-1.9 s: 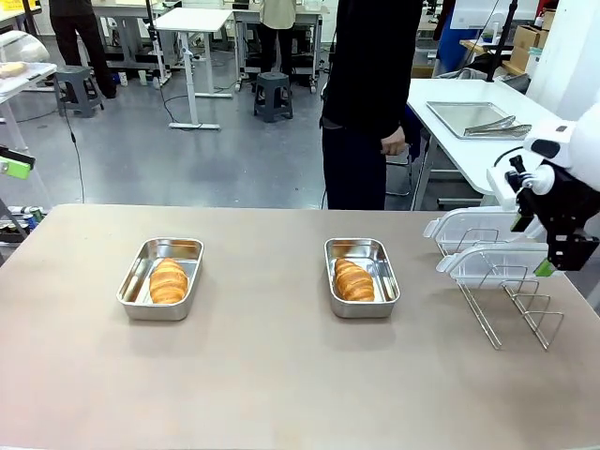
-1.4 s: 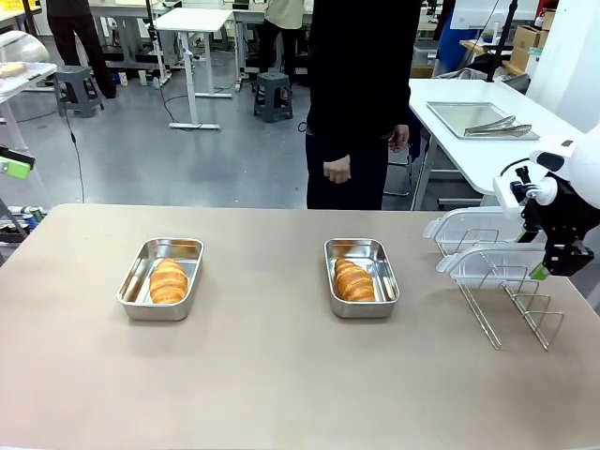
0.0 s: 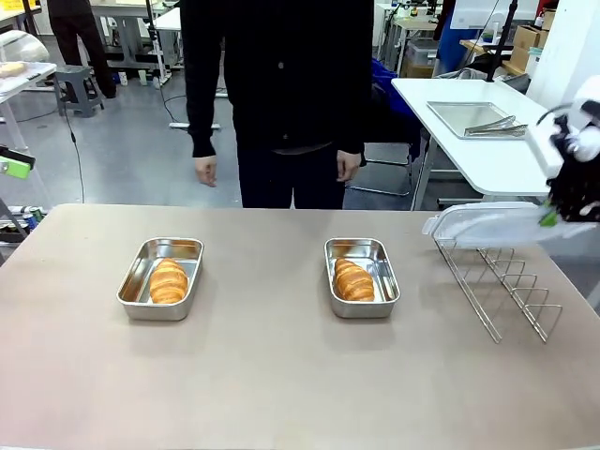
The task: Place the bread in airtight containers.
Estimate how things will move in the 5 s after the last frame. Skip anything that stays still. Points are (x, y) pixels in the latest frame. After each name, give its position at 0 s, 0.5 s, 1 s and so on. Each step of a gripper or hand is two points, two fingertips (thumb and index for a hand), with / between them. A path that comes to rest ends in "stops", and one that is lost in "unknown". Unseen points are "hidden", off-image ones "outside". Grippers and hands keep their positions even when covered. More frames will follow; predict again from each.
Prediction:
clear plastic lid: (514, 228) (516, 144) (437, 130) (372, 160) (372, 160) (372, 160) (372, 160) (302, 195) (232, 229) (161, 263) (160, 270)
hand on the left: (215, 181)/(212, 186) (217, 194)/(216, 200) (237, 188)/(232, 192) (279, 163)/(273, 169) (298, 166)/(296, 174) (317, 169)/(318, 179) (336, 172)/(341, 185) (267, 201)/(262, 213) (198, 229)/(183, 241) (129, 257)/(104, 269) (129, 264)/(106, 278)
hand on the right: (339, 177)/(343, 181) (322, 197)/(325, 201) (327, 202)/(330, 208) (381, 147)/(394, 146) (385, 143)/(397, 144) (389, 140)/(401, 142) (394, 136)/(405, 140) (328, 174)/(341, 182) (262, 213)/(276, 225) (196, 251)/(212, 267) (195, 260)/(211, 277)
robot's right gripper: (541, 216)/(544, 222) (559, 133)/(562, 141) (454, 127)/(458, 136) (395, 149)/(399, 156) (396, 151)/(400, 157) (397, 150)/(401, 157) (393, 141)/(408, 163) (414, 125)/(434, 161) (516, 106)/(527, 147) outside outside

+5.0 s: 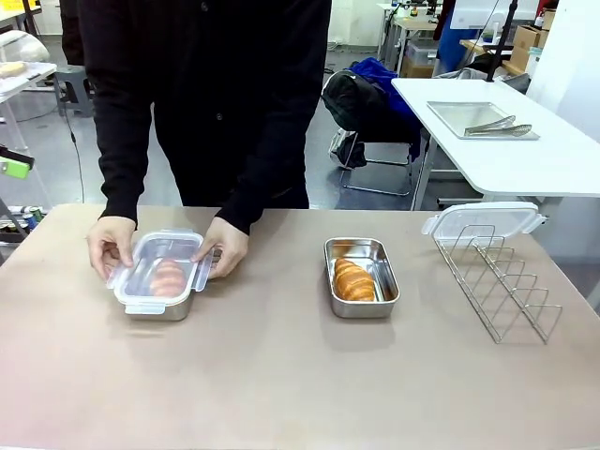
clear plastic lid: (484, 222) (484, 222) (484, 222) (484, 222) (484, 222) (484, 222) (484, 222) (486, 219) (504, 185) (503, 137) (442, 134)
hand on the left: (129, 264)/(106, 278) (132, 267)/(103, 279) (131, 269)/(117, 275) (136, 271)/(118, 285) (154, 268)/(133, 299) (173, 267)/(150, 312) (186, 224)/(172, 245) (183, 199)/(176, 205) (189, 204)/(183, 211) (213, 205)/(206, 212) (250, 197)/(242, 204)
hand on the right: (195, 260)/(211, 277) (196, 261)/(213, 277) (195, 262)/(201, 278) (171, 249)/(180, 257) (168, 239)/(177, 247) (172, 231)/(180, 243) (211, 193)/(216, 202) (283, 180)/(285, 186) (315, 195)/(318, 200) (323, 198)/(326, 203) (343, 184)/(342, 195)
robot's right gripper: outside outside outside (543, 174)/(542, 211) (493, 195)/(508, 231) (479, 204)/(490, 226) (481, 206)/(486, 216) (486, 208)/(489, 214) (503, 189)/(505, 194) (552, 100)/(554, 108) (436, 136)/(439, 145)

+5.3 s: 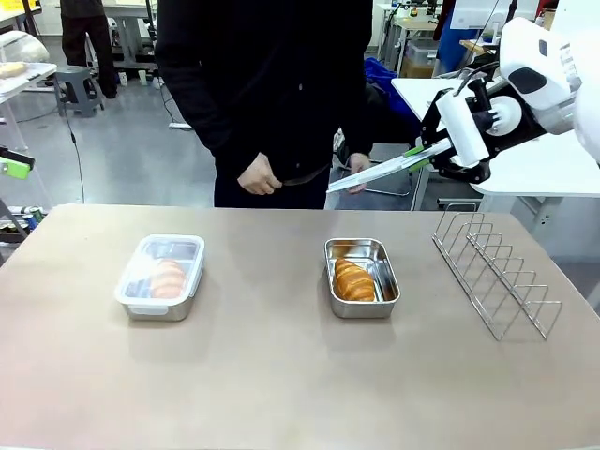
clear plastic lid: (390, 167) (389, 169) (390, 169) (391, 168) (391, 168) (366, 156) (350, 188) (362, 262) (362, 271) stops
hand on the left: (279, 185)/(271, 191) (314, 143)/(318, 164) (356, 176)/(362, 198) (356, 176)/(357, 193) (357, 176)/(357, 193) (345, 170)/(347, 188) (316, 174)/(305, 193) (327, 247)/(315, 268) (329, 256)/(314, 277) (331, 257)/(321, 278) (332, 259)/(324, 279)
hand on the right: (353, 174)/(352, 191) (415, 131)/(425, 138) (413, 139)/(424, 143) (413, 139)/(424, 143) (413, 139)/(425, 143) (397, 134)/(409, 159) (368, 171)/(386, 180) (391, 245)/(407, 258) (390, 253)/(408, 270) (387, 254)/(397, 270) (387, 256)/(396, 268)
robot's right gripper: (407, 158)/(411, 166) (405, 161)/(409, 169) (406, 161)/(410, 169) (407, 160)/(411, 169) (406, 152)/(416, 175) (449, 103)/(455, 142) (586, 97)/(582, 136) outside outside stops

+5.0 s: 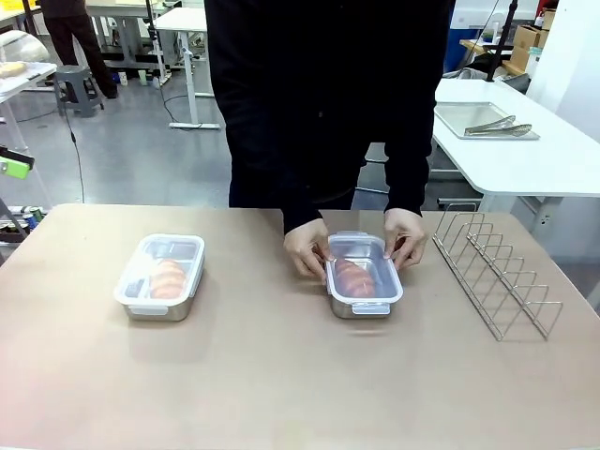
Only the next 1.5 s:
hand on the left: (332, 259)/(324, 279) (373, 278)/(366, 305) (380, 299)/(371, 312) (275, 219)/(268, 227)
hand on the right: (387, 256)/(396, 268) (365, 233)/(375, 242) (363, 229)/(372, 238) (349, 209)/(361, 212)

